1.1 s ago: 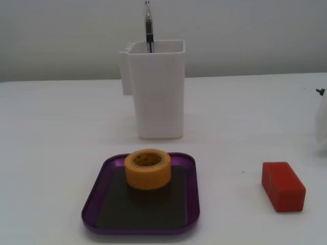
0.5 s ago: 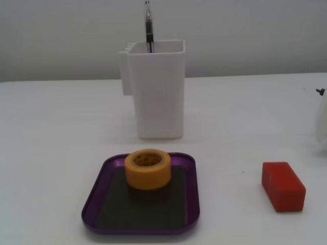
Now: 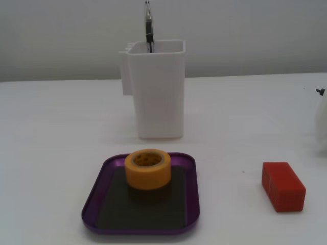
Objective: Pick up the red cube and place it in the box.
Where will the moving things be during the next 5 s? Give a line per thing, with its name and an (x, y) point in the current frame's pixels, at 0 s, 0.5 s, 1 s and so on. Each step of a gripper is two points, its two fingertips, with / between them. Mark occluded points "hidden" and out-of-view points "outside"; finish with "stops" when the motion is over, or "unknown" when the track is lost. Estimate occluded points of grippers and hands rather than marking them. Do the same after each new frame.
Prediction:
red block: (284, 186) (284, 186) (284, 186) (284, 186) (284, 186) (284, 186) (284, 186) (284, 186) (284, 186) (284, 179) (286, 160)
white robot gripper: (319, 142)/(322, 149) (319, 142)/(322, 149) (316, 140)/(321, 148) (304, 132)/(314, 144) (291, 128)/(309, 141) (272, 136)/(313, 145) (253, 144)/(318, 148) (249, 159)/(317, 161) (255, 177)/(314, 179) (258, 181)/(309, 182) (256, 163)/(302, 160)

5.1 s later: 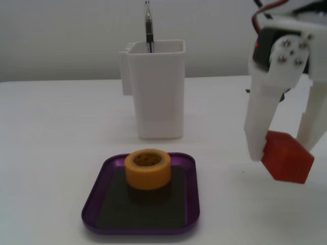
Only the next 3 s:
red block: (286, 157) (237, 135) (140, 182) (147, 203) (150, 210) stops
white robot gripper: (256, 159)/(300, 156) (195, 138)/(250, 139) (114, 183)/(160, 190) (126, 203)/(165, 208) (129, 210)/(168, 214) (129, 210)/(168, 212) (129, 210)/(169, 211)

